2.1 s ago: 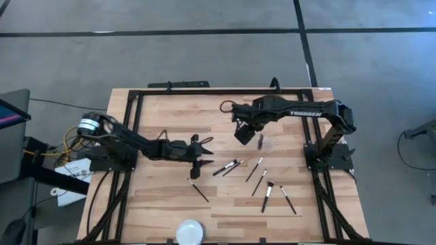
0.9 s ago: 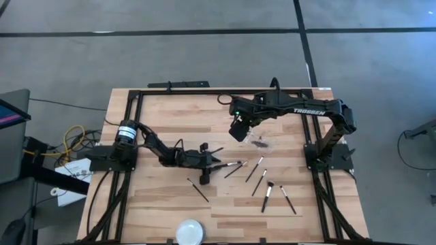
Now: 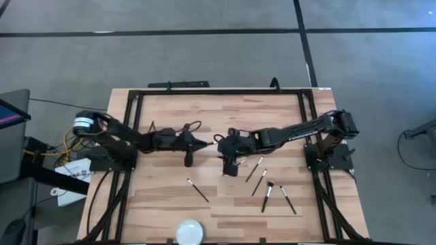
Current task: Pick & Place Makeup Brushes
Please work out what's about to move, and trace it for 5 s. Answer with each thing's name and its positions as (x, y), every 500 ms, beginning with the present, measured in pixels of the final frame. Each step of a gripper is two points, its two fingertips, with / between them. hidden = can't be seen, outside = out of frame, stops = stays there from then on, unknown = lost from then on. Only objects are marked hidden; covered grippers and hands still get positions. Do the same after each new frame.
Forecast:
robot's left gripper: (207, 144)/(207, 146) (203, 145)/(203, 146) (202, 146)/(202, 147) (202, 145)/(202, 147) (202, 139)/(203, 143) (202, 137)/(203, 143) (201, 138)/(202, 143) (201, 138)/(202, 143) (201, 138)/(202, 143) (202, 148)/(201, 154) (196, 175)/(192, 182)
robot's right gripper: (218, 157)/(219, 151) (214, 151)/(214, 142) (216, 145)/(217, 137) (216, 145)/(216, 143) (225, 144)/(225, 144) (259, 137)/(259, 136) (267, 130)/(267, 129) (270, 133)/(271, 132) (268, 134)/(268, 133) (267, 136)/(268, 130) (247, 137)/(248, 129)

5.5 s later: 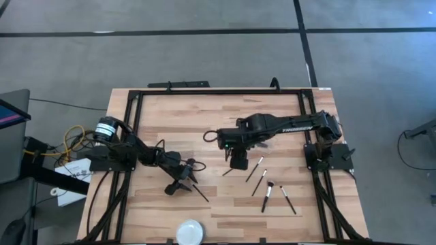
thin black makeup brush: (198, 190) (198, 190) (201, 182) (208, 175) (209, 173) (208, 169) (207, 165) (207, 158) (205, 153) stops
robot's left gripper: (197, 184)/(192, 192) (195, 184)/(192, 189) (195, 181)/(194, 182) (200, 171)/(200, 172) (202, 169)/(202, 170) (203, 167)/(203, 168) (204, 157)/(203, 162) (194, 154)/(194, 159) (192, 148)/(193, 152) (198, 147)/(199, 151) (202, 147)/(202, 149)
robot's right gripper: (235, 151)/(236, 144) (220, 167)/(221, 161) (211, 169)/(212, 163) (205, 171)/(207, 164) (202, 172)/(203, 166) (205, 169)/(205, 169) (204, 167)/(204, 167) (204, 158)/(204, 158) (199, 153)/(199, 153) stops

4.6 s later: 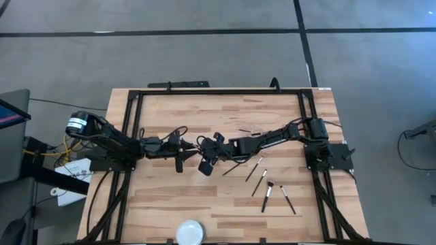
thin black makeup brush: (205, 152) (206, 151) (207, 150) (207, 148) hidden (265, 130) (265, 132) (264, 136) stops
robot's left gripper: (199, 147)/(199, 151) (202, 148)/(202, 148) (202, 148)/(202, 148) (202, 147)/(202, 147) (200, 136)/(201, 141) (191, 125)/(193, 131) (190, 124)/(192, 129) (190, 124)/(192, 129) (191, 125)/(193, 130) (201, 145)/(202, 150) (227, 159)/(227, 164)
robot's right gripper: (199, 153)/(199, 153) (199, 154)/(199, 154) (199, 152)/(201, 149) (203, 151)/(203, 151) (212, 140)/(212, 140) (261, 120)/(262, 119) (264, 127)/(265, 127) (268, 132)/(268, 132) (263, 138)/(266, 135) (251, 134)/(254, 130) (247, 135)/(251, 131)

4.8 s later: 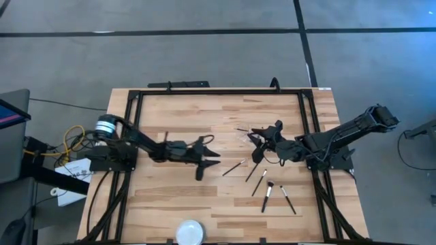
thin black makeup brush: (234, 167) (234, 167) (234, 167) (233, 167) (232, 167) (232, 167) (231, 168) (231, 167) (225, 163) (222, 160) (222, 159)
robot's left gripper: (220, 156)/(220, 162) (231, 165)/(231, 170) (230, 163)/(231, 168) (231, 167)/(231, 173) (230, 164)/(231, 169) (231, 166)/(232, 171) (229, 165)/(230, 170) (228, 167)/(228, 167) (218, 160)/(218, 160) stops
robot's right gripper: (248, 134)/(251, 130) (247, 136)/(250, 132) (247, 137)/(250, 133) (247, 137)/(250, 133) (247, 137)/(250, 133) (247, 137)/(250, 133) (247, 137)/(250, 133) (245, 144)/(247, 139) (231, 161)/(233, 156) stops

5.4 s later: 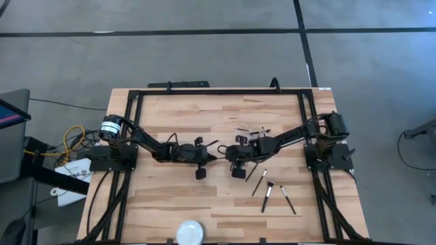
thin black makeup brush: (221, 158) (221, 159) (221, 159) (229, 155) hidden hidden hidden hidden hidden hidden (246, 127)
robot's left gripper: (216, 158)/(216, 158) (215, 157)/(216, 158) (216, 157)/(216, 158) (214, 144)/(215, 150) (196, 136)/(197, 141) stops
robot's right gripper: (230, 161)/(230, 160) (230, 161)/(230, 160) (230, 160)/(230, 160) (234, 155)/(234, 155) (253, 136)/(253, 136) (265, 130)/(265, 130) (260, 126)/(260, 125) (258, 120)/(257, 118) (257, 123)/(257, 119) (261, 148)/(262, 144) (293, 193)/(296, 191)

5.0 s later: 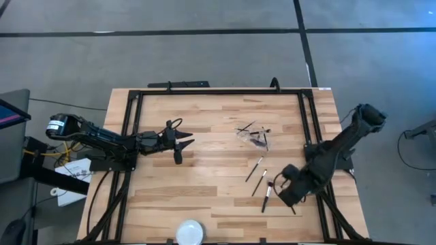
medium black makeup brush: (288, 200) (288, 200) (288, 200) (289, 198) (284, 179) (278, 155) (273, 136) (270, 137) hidden (270, 141) (270, 141)
robot's left gripper: (193, 135)/(195, 140) (193, 131)/(194, 135) (192, 129)/(194, 133) stops
robot's right gripper: (293, 193)/(296, 191) (281, 190)/(284, 188) (281, 190)/(284, 188) (280, 190)/(283, 188) (276, 190)/(276, 189) (263, 149)/(263, 149) (270, 126)/(271, 126) (268, 132)/(270, 131) (258, 151)/(263, 148) (267, 192)/(272, 192) (265, 189)/(271, 188)

